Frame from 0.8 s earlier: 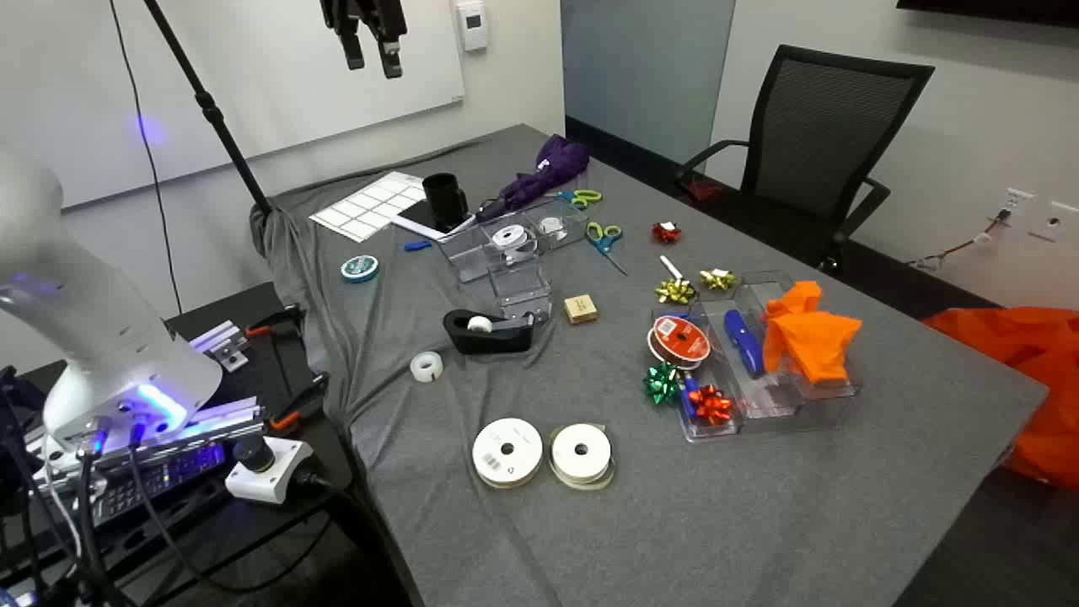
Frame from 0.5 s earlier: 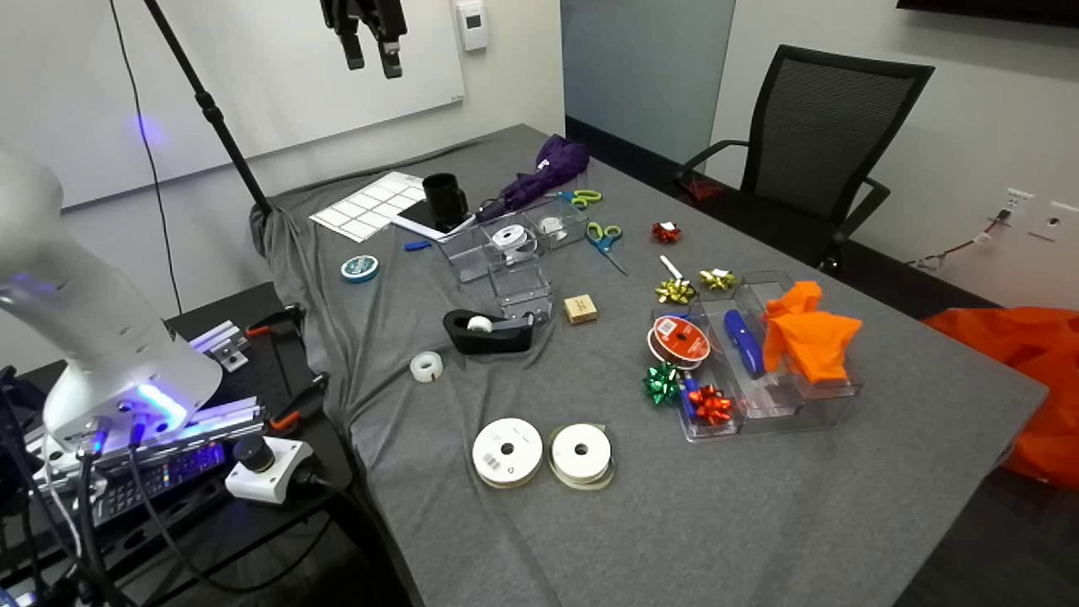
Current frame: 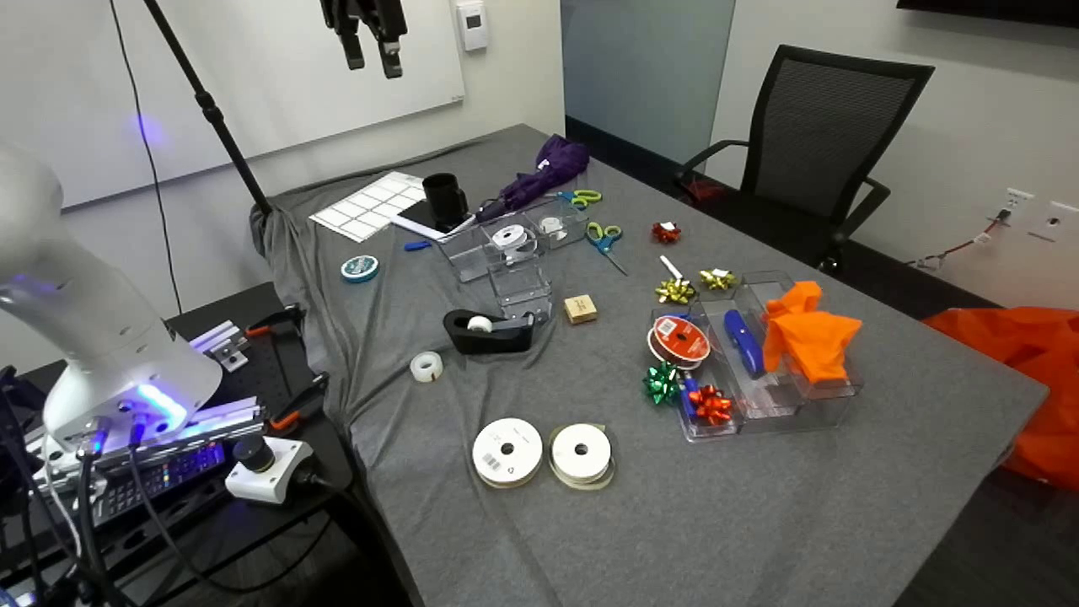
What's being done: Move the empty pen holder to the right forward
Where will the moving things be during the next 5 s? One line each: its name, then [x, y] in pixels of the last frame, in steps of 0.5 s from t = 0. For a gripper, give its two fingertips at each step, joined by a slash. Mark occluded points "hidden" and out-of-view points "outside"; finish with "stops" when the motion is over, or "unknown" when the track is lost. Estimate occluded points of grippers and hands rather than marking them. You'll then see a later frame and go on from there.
clear plastic pen holder: [521, 292] [521, 292] [521, 292] [521, 292] [521, 292] [521, 292] [521, 292] [521, 292] [520, 290] [516, 275] [495, 262]
black robot gripper: [356, 67]/[393, 76] [399, 100]/[431, 113] [442, 132]/[470, 151] [473, 156]/[499, 178] [481, 168]/[506, 189] [488, 200]/[511, 224] [500, 226]/[517, 244] [512, 251]/[524, 264] [522, 271]/[529, 279] [520, 254]/[525, 260] [501, 241]/[504, 246]

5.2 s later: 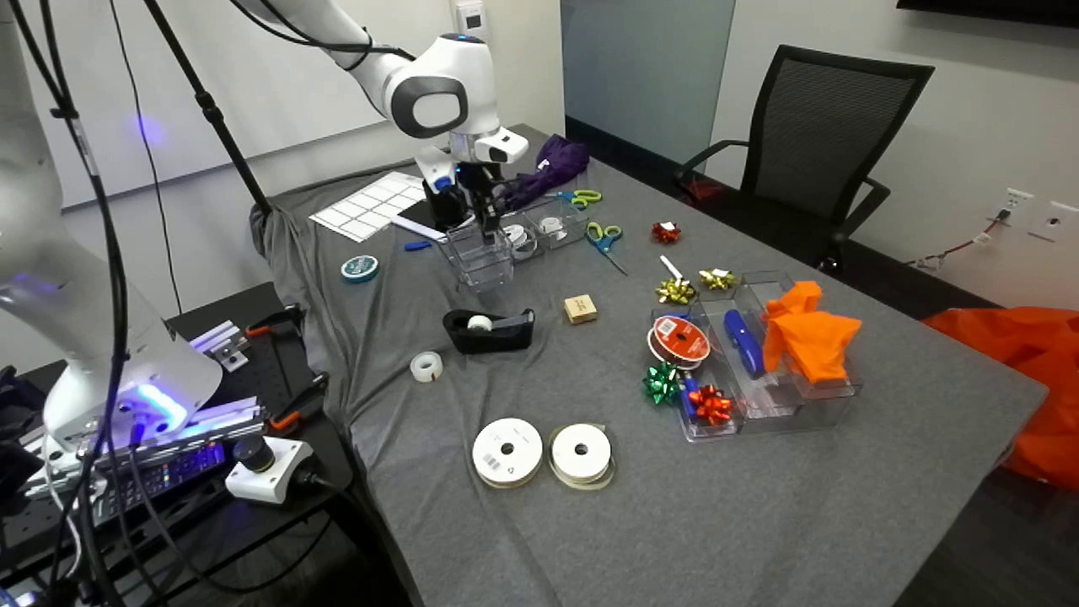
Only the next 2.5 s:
clear plastic pen holder: [480, 258] [432, 265] [415, 275] [406, 274] [410, 281] [411, 283]
black robot gripper: [487, 238]/[491, 243] [440, 248]/[443, 253] [415, 256]/[418, 261] [405, 258]/[409, 263] [406, 263]/[415, 272] [405, 256]/[423, 273]

